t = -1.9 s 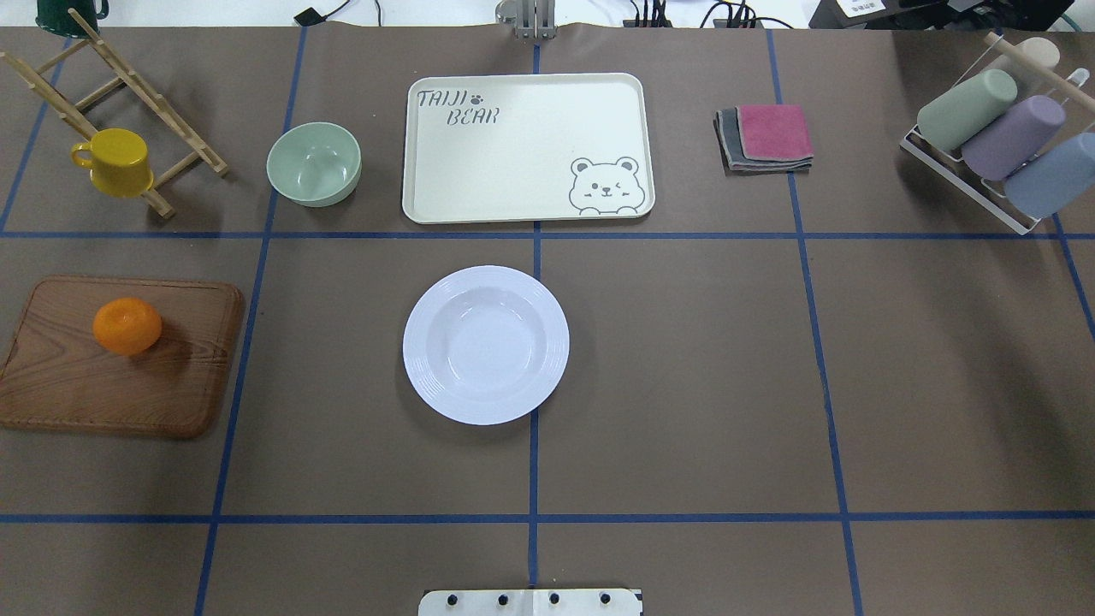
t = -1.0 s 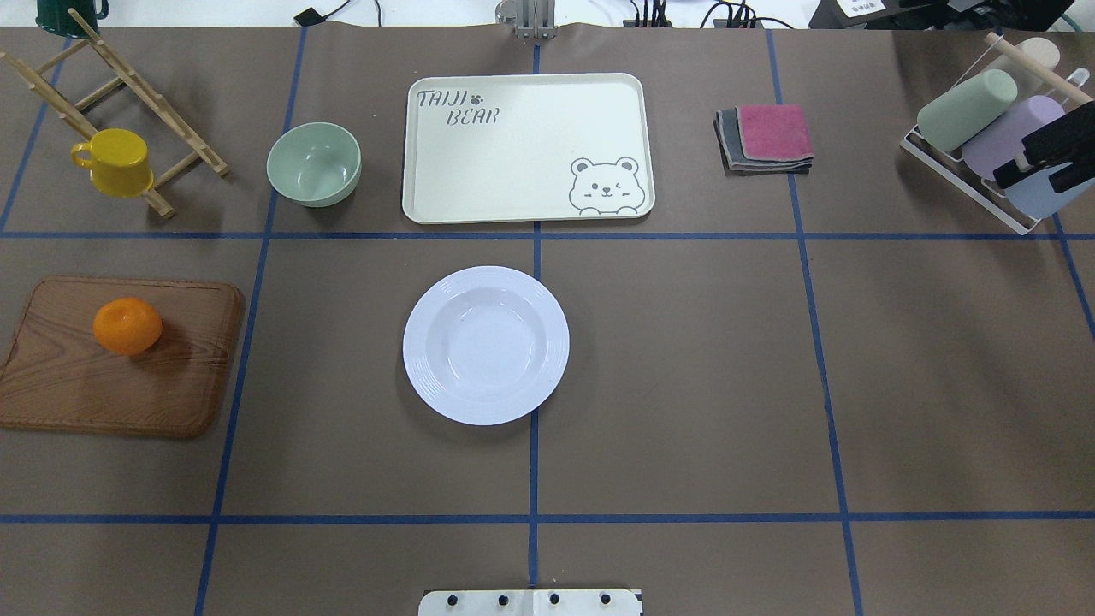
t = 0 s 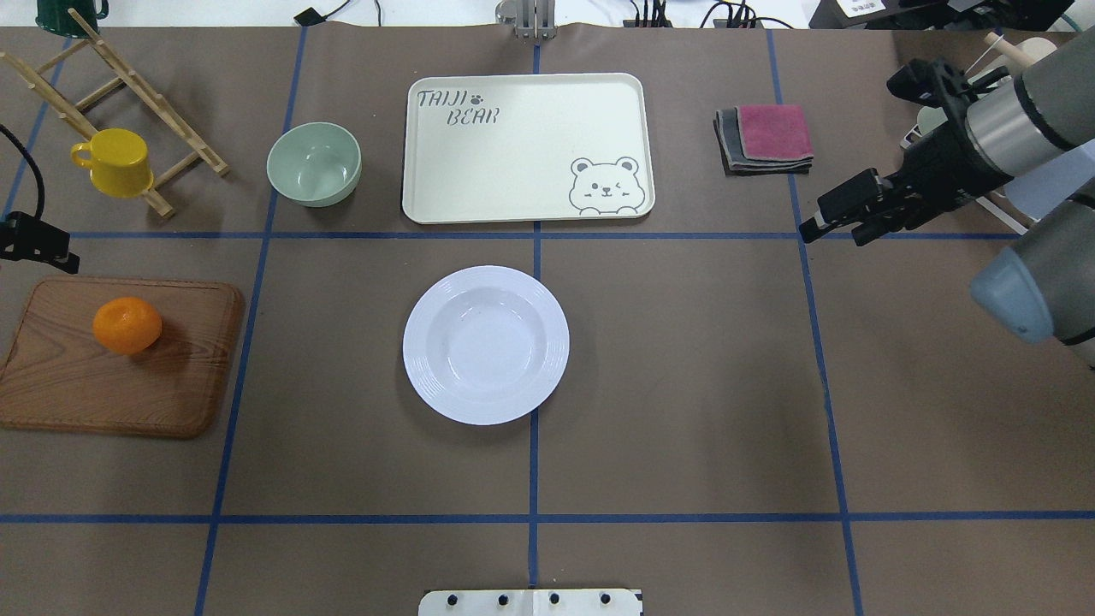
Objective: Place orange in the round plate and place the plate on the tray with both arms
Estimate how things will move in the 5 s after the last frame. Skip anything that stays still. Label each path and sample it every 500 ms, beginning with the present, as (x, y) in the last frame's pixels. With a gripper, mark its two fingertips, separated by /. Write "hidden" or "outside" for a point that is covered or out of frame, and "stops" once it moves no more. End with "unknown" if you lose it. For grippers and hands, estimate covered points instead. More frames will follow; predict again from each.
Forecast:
orange: (127, 325) (127, 325) (127, 325) (127, 325) (129, 325) (139, 328) (200, 295) (316, 292) (420, 308) (468, 315) (486, 345)
robot's left gripper: (3, 275)/(78, 269) (47, 280)/(119, 275) (78, 292)/(145, 285) (93, 310)/(158, 302) (96, 329)/(161, 320) (114, 335)/(170, 328) (162, 309)/(217, 300) (304, 295)/(359, 281) (397, 321)/(453, 305) (418, 318)/(483, 299) (407, 302)/(475, 282)
robot's right gripper: (773, 239)/(820, 247) (703, 252)/(749, 267) (696, 257)/(741, 271) (694, 260)/(739, 274) (688, 260)/(733, 273) (680, 262)/(725, 275) (643, 269)/(689, 282) (594, 290)/(639, 302) (585, 303)/(623, 318) (566, 327)/(604, 340) (551, 335)/(591, 347)

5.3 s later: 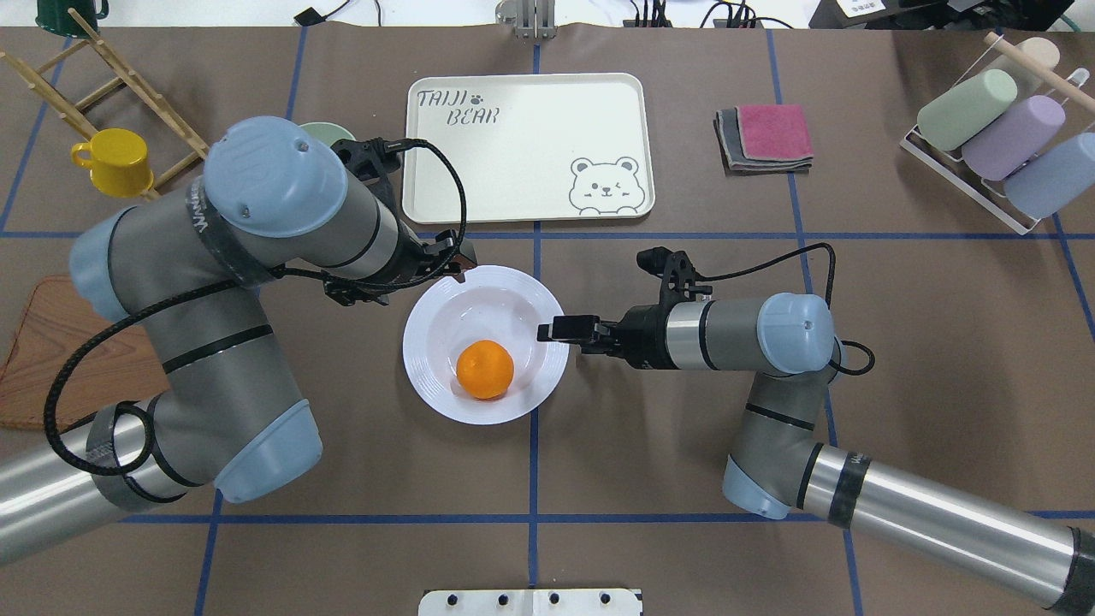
orange: (484, 370) (485, 367) (490, 360) (462, 361) (435, 363) (418, 333) (415, 271) (442, 188) (494, 123) (522, 118) (532, 127)
white round plate: (486, 344) (486, 344) (481, 345) (461, 344) (453, 340) (446, 335) (446, 283) (461, 208) (495, 148) (521, 141) (535, 148)
robot's left gripper: (387, 295)/(456, 275) (373, 290)/(442, 271) (361, 283)/(431, 264) (346, 275)/(417, 257) (324, 263)/(396, 246) (275, 241)/(348, 228) (251, 235)/(324, 223) (211, 221)/(285, 215) (203, 216)/(276, 212) stops
robot's right gripper: (538, 334)/(579, 347) (521, 335)/(560, 347) (507, 343)/(546, 354) (496, 342)/(527, 351) (496, 332)/(513, 338) (498, 331)/(500, 332) (493, 304)/(495, 305) (516, 223)/(517, 225) (538, 165)/(539, 167) (559, 164)/(560, 166) (568, 174)/(570, 179)

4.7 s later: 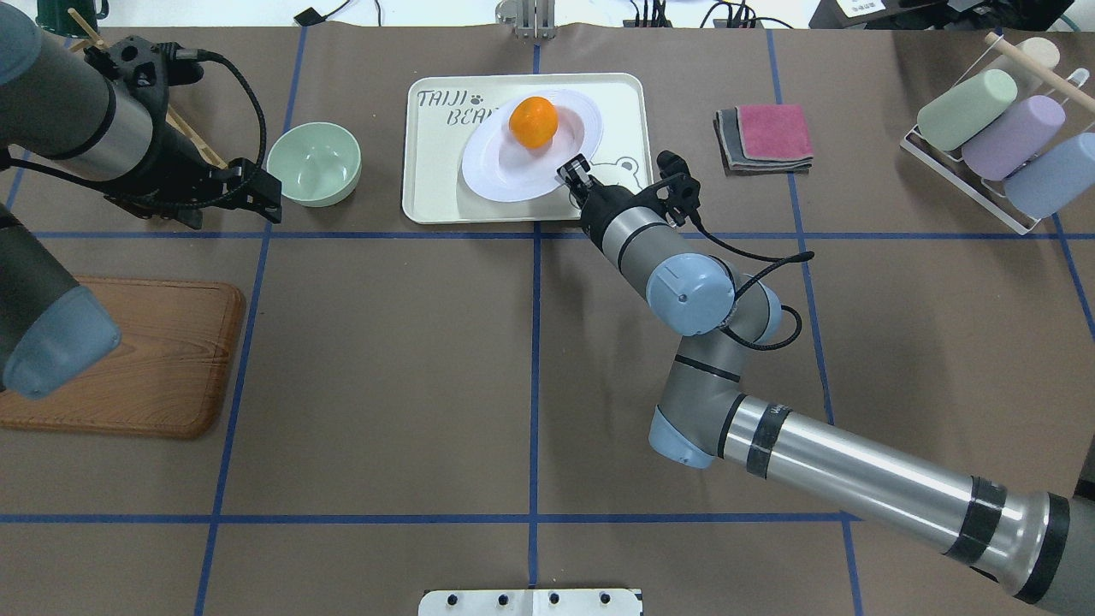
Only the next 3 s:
orange: (534, 121) (531, 132) (542, 154) stops
robot's left gripper: (200, 219)/(273, 214) (199, 219)/(273, 215) (196, 220)/(270, 215) (162, 216)/(236, 219) (30, 204)/(103, 218) outside outside
robot's right gripper: (563, 170)/(564, 172) (565, 172)/(575, 188) (564, 176)/(610, 211) (664, 198)/(730, 200) (801, 162)/(869, 151) (1007, 134)/(1077, 114) outside

